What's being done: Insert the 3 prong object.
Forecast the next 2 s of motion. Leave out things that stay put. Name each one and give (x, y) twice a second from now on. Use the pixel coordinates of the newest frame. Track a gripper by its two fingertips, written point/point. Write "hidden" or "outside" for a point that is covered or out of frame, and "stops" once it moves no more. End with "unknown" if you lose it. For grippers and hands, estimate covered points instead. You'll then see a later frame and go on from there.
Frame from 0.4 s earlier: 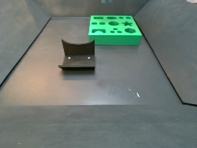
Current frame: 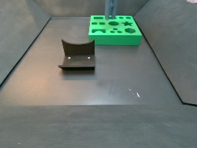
blue three-prong object: (111, 4) (115, 14) (118, 13) (116, 17) (114, 20)
robot gripper: outside (108, 3)/(126, 4) (111, 2)/(129, 3) (108, 9)/(125, 10) (106, 14)/(122, 15)

